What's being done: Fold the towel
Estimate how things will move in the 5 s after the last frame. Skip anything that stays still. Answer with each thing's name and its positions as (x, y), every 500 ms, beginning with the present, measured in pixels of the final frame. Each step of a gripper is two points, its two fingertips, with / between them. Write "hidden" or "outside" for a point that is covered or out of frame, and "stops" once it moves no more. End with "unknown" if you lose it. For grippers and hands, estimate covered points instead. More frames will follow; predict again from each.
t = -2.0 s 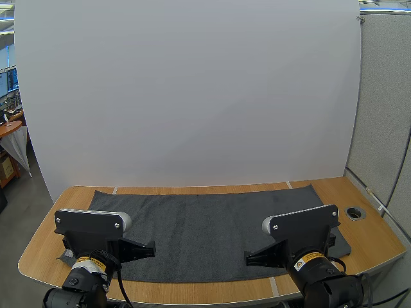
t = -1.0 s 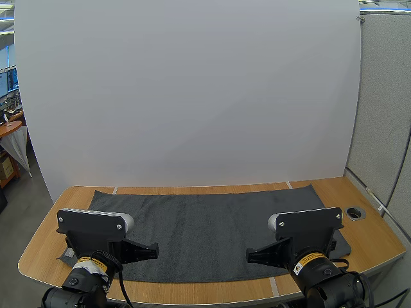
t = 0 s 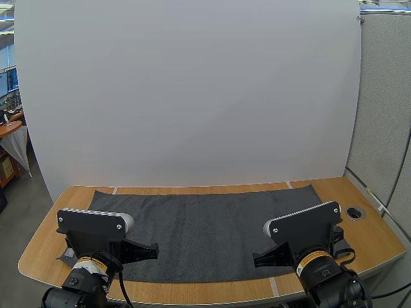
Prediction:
robot's right gripper: (291, 231)/(291, 231) (313, 191)/(313, 191) (333, 179)/(333, 179) (334, 186)/(334, 186) (305, 181)/(330, 181) (296, 176)/(338, 172) (289, 180)/(327, 183) (274, 151)/(307, 154) (311, 159)/(339, 167) (311, 164)/(334, 168) (309, 174)/(330, 176)

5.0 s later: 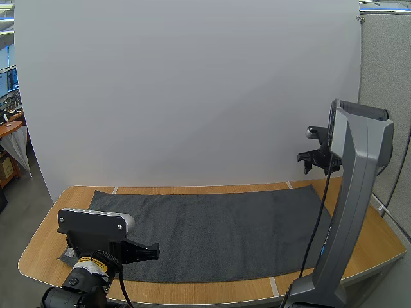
robot's right gripper: (309, 174)/(330, 176) (309, 177)/(328, 180) (304, 186)/(322, 188) (301, 186)/(318, 188) (298, 186)/(315, 189) (296, 186)/(313, 189) (301, 187)/(310, 188) (304, 187)/(305, 188) (307, 172)/(307, 172) stops

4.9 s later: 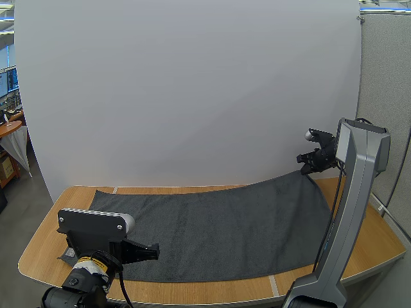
dark gray towel: (207, 231) (207, 231) (205, 230) (200, 227) (189, 227) (177, 228) (164, 232) (155, 231) (152, 233) (149, 234) (146, 236)
robot's right gripper: (307, 172)/(307, 172) (305, 171)/(305, 171) (290, 160)/(290, 160) (265, 147)/(265, 147) (219, 144)/(220, 144) (182, 155)/(182, 155) (151, 171)/(152, 171) (129, 166)/(129, 166) (119, 173)/(119, 173) (106, 175)/(106, 175) (105, 182)/(106, 182)

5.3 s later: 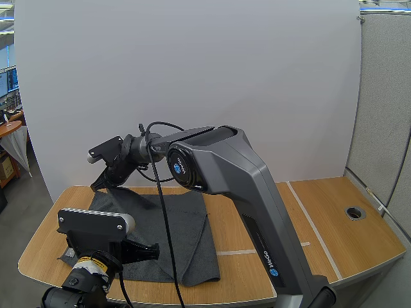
robot's left gripper: (125, 222)/(125, 222) (118, 222)/(118, 222) (117, 222)/(117, 222) (117, 222)/(117, 222) (117, 223)/(117, 223) (117, 223)/(117, 223) (117, 223)/(117, 223) (117, 223)/(117, 223) (117, 223)/(117, 223) (117, 223)/(117, 223) (96, 166)/(96, 166)
robot's right gripper: (107, 186)/(108, 186) (106, 187)/(106, 187) (103, 189)/(104, 188) (101, 193)/(107, 190) (94, 183)/(113, 172) (111, 148)/(131, 140) (133, 140)/(156, 130) (186, 141)/(187, 140) (226, 150)/(226, 150) (263, 160)/(263, 160) (266, 160)/(266, 160)

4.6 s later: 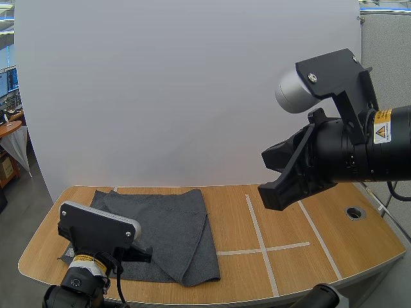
robot's left gripper: (117, 221)/(117, 221) (90, 160)/(90, 160) (119, 182)/(119, 182) (175, 187)/(175, 187) (193, 192)/(208, 202) (198, 195)/(213, 210) (198, 205)/(211, 219) (195, 205)/(209, 220) (197, 209)/(207, 219) (200, 205)/(208, 212) (203, 208)/(205, 210)
robot's right gripper: (265, 160)/(265, 160) (267, 160)/(267, 160) (272, 163)/(272, 163) (282, 172)/(282, 172) (282, 172)/(282, 172) (285, 171)/(285, 171) stops

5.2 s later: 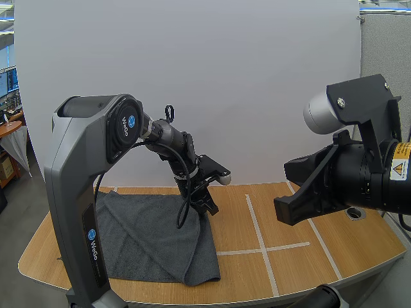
robot's left gripper: (204, 211)/(204, 211) (204, 198)/(204, 198) (178, 196)/(178, 196) (129, 213)/(129, 214) (85, 218)/(85, 218) (72, 232)/(72, 233) (58, 237)/(58, 238) (60, 250)/(60, 250) (51, 244)/(63, 251) (57, 218)/(74, 226) (87, 179)/(103, 181)
robot's right gripper: (287, 171)/(287, 171) (287, 171)/(287, 171) (287, 171)/(287, 171) (285, 171)/(285, 171) (284, 171)/(284, 171) (282, 172)/(282, 172) (282, 172)/(282, 172) (282, 172)/(282, 172) (282, 172)/(282, 172) (279, 173)/(279, 173) (271, 175)/(271, 175)

